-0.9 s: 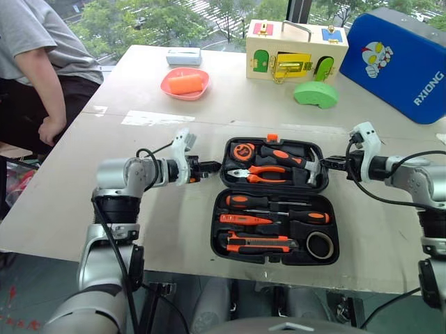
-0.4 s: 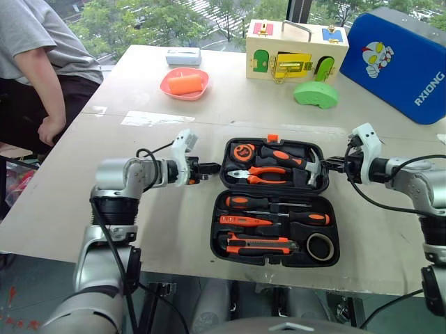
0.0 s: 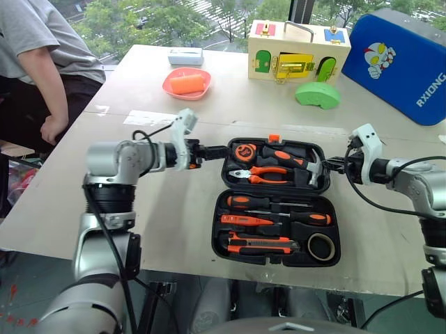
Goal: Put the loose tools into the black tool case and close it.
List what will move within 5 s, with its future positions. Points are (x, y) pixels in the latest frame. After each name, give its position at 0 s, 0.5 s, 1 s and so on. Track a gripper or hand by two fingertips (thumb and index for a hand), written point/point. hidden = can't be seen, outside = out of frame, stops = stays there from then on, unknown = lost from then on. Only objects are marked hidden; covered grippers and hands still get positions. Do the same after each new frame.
black tool case: (276, 202) (275, 202) (274, 193) (277, 164) (275, 175) (274, 184) (273, 192) (276, 192) (280, 189) (284, 187) (286, 188)
left gripper: (231, 149)/(231, 152) (231, 158)/(231, 161) (229, 152)/(229, 155) (226, 129)/(229, 133) (216, 146)/(219, 150) (215, 145)/(217, 148) (214, 144)/(216, 146) (236, 155)/(237, 157) (256, 166)/(257, 168) (273, 175)/(274, 178) (274, 177)/(275, 179)
right gripper: (322, 161)/(322, 164) (321, 161)/(321, 164) (321, 153)/(321, 157) (337, 129)/(334, 134) (339, 154)/(336, 160) (316, 198)/(314, 204) (292, 242)/(292, 249) (303, 231)/(303, 236) (320, 213)/(319, 218) (330, 200)/(329, 204) (323, 197)/(321, 201)
human hand: (56, 144)/(47, 141) (55, 145)/(47, 142) (52, 147)/(44, 143) (49, 148)/(40, 143) (45, 151)/(37, 147) (50, 149)/(41, 145) (54, 147)/(45, 142) stops

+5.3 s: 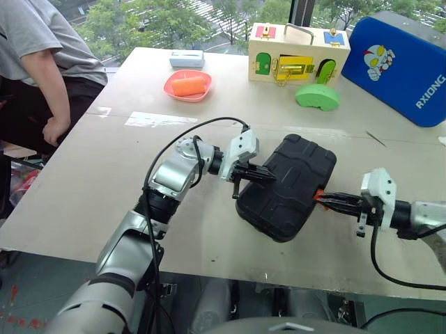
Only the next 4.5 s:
left gripper: (275, 177)/(276, 180) (274, 177)/(275, 180) (275, 178)/(276, 181) (276, 178)/(277, 181) (277, 178)/(278, 181) (280, 177)/(280, 180) (283, 177)/(283, 180) (288, 178)/(288, 182) (254, 172)/(256, 182) (163, 154)/(171, 175)
right gripper: (318, 196)/(316, 200) (322, 195)/(320, 199) (322, 191)/(321, 195) (324, 195)/(323, 198) (330, 206)/(330, 210) (324, 201)/(322, 206) (319, 198)/(317, 203) (309, 192)/(308, 196) (328, 184)/(327, 200) (386, 166)/(385, 203)
human hand: (58, 146)/(49, 143) (55, 148)/(47, 144) (57, 147)/(48, 143) (58, 146)/(50, 142) (58, 146)/(49, 143) (56, 148)/(47, 144) (55, 148)/(46, 145) (52, 152)/(43, 148) (50, 152)/(41, 148) (55, 147)/(47, 143)

